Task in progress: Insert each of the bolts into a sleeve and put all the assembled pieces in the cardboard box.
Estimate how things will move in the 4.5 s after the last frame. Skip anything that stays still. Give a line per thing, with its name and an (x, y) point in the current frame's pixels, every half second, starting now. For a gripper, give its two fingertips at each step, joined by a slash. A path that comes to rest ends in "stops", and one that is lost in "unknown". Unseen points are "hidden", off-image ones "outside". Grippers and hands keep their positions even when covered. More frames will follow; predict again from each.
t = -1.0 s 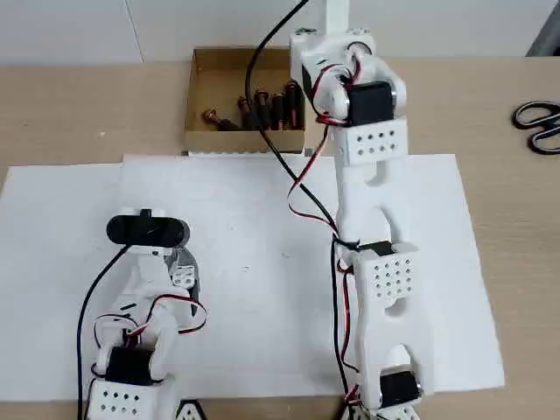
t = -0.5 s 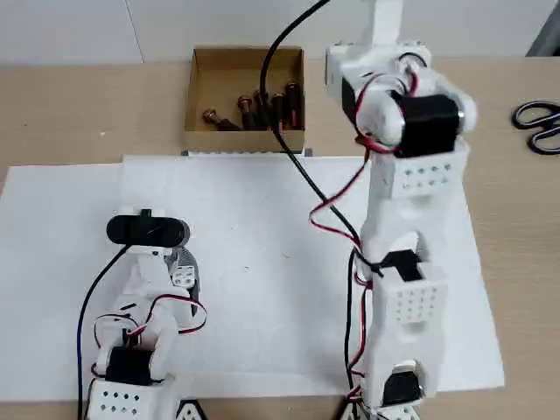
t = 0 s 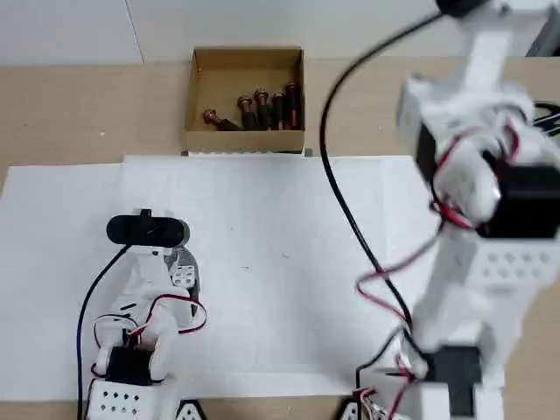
right gripper: (425, 124)/(439, 125) (418, 233)/(431, 234) (392, 271)/(403, 272) (383, 279)/(393, 281) stops

